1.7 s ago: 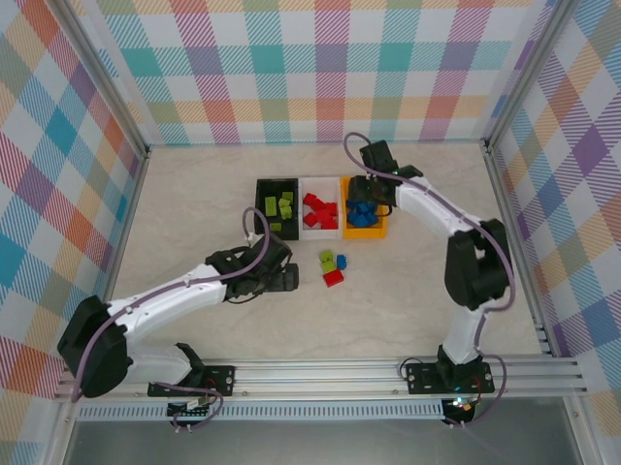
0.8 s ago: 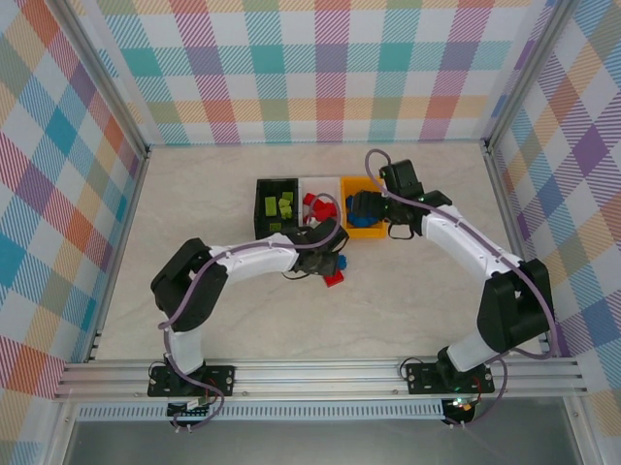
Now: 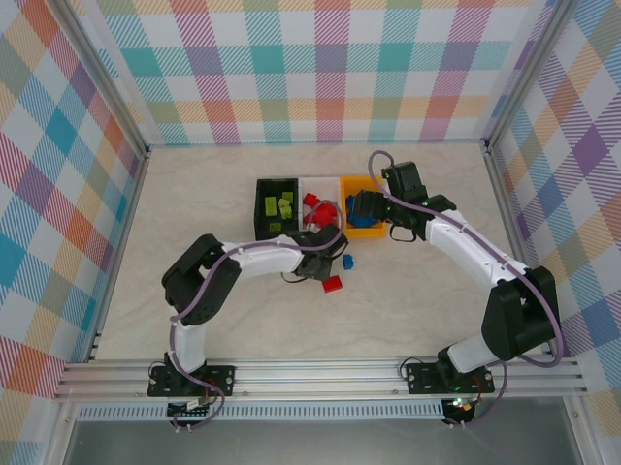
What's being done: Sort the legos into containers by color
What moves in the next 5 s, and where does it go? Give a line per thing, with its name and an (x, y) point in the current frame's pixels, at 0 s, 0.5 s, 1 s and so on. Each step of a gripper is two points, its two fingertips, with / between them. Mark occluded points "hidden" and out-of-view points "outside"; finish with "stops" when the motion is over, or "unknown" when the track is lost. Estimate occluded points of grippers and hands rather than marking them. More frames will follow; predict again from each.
blue lego brick: (347, 262) (347, 262) (347, 262) (347, 262) hidden hidden hidden (363, 206) stops
robot's left gripper: (305, 266)/(320, 269) (299, 269)/(308, 271) (262, 214)/(272, 213) (258, 204)/(283, 201) (259, 222)/(296, 218) (241, 275)/(276, 268) (248, 272)/(283, 266) (254, 274)/(289, 269) (293, 257)/(325, 257) (314, 253)/(336, 256) (317, 255)/(328, 256)
robot's right gripper: (360, 205)/(391, 208) (360, 205)/(390, 208) (361, 215)/(391, 219) (349, 244)/(378, 244) (344, 264)/(362, 263) (344, 257)/(350, 256) (359, 196)/(366, 197) (350, 188)/(366, 189) (360, 191)/(385, 193) (372, 211)/(398, 215) (376, 209)/(401, 213)

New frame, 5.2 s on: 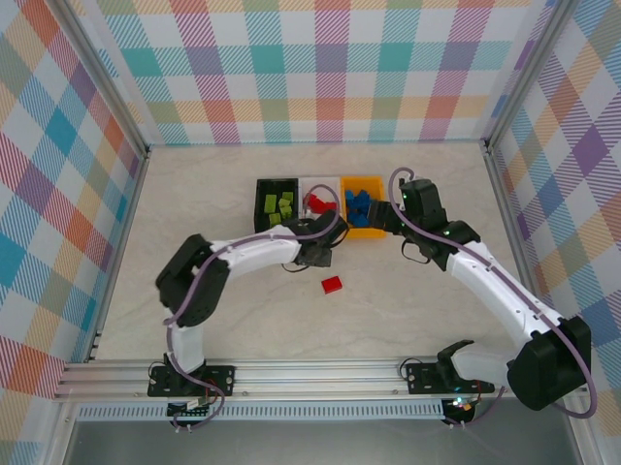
red lego brick: (332, 285) (332, 285) (332, 285) hidden hidden hidden (316, 203) stops
robot's left gripper: (308, 254)/(319, 255) (263, 207)/(274, 205) (259, 200)/(290, 195) (244, 236)/(281, 229) (224, 263)/(259, 253) (223, 264)/(259, 254) (221, 263)/(256, 252) (209, 242)/(246, 232) (180, 238)/(213, 232) (190, 241)/(223, 235) (191, 235)/(223, 230)
robot's right gripper: (376, 210)/(401, 214) (376, 215)/(401, 219) (360, 248)/(386, 249) (326, 298)/(351, 290) (323, 290)/(341, 284) (310, 227)/(324, 223) (304, 200)/(327, 196) (331, 192)/(365, 189) (371, 220)/(407, 222) (436, 221)/(472, 235) (428, 230)/(461, 237)

